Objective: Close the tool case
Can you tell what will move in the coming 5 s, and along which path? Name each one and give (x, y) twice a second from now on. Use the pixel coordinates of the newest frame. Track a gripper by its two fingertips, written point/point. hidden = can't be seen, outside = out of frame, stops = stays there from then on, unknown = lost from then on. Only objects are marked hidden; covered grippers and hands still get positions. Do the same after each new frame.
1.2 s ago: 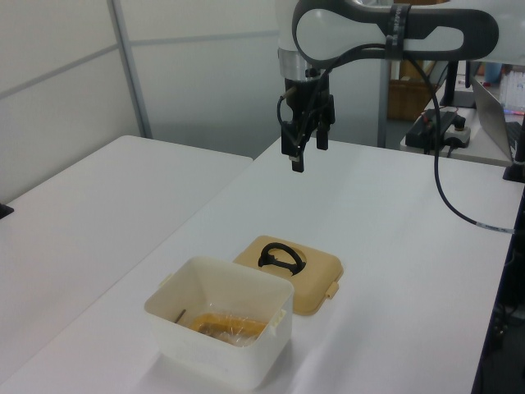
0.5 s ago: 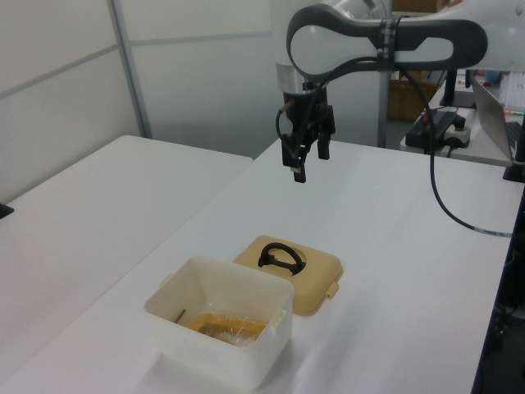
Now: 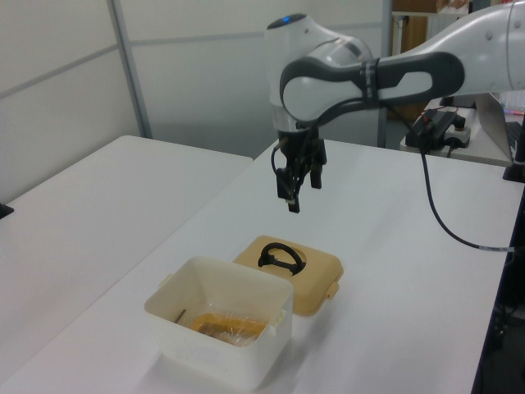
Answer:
tan case lid with black handle: (285, 274) (285, 274) (285, 274) (285, 274) (287, 273) (286, 269) (292, 239) (288, 215) (278, 205) (255, 238) (236, 274)
gripper: (316, 189)/(295, 211) (307, 219)/(288, 241) (304, 230)/(287, 254) (299, 244)/(291, 257) (294, 249)/(290, 256) (291, 250)/(289, 253) (294, 225)/(292, 228) (320, 171)/(318, 173) (289, 176)/(286, 179) (265, 212)/(262, 215) (243, 247)/(240, 249)

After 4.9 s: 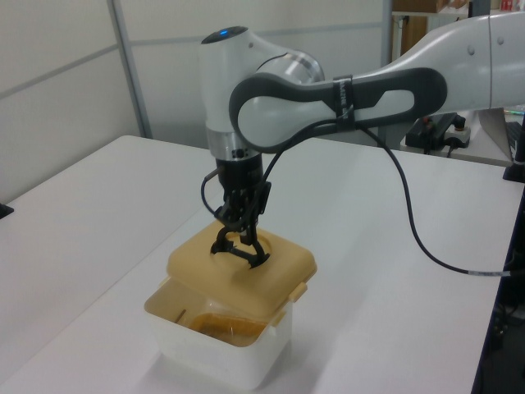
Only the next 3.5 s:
tan case lid with black handle: (241, 269) (217, 292) (216, 292) (219, 293) (223, 297) stops
gripper: (251, 240)/(247, 242) (226, 263)/(222, 266) (224, 263)/(221, 266) (226, 260)/(223, 263) (231, 267)/(228, 270) (231, 267)/(228, 271) (230, 270)/(223, 278) (234, 248)/(212, 272)

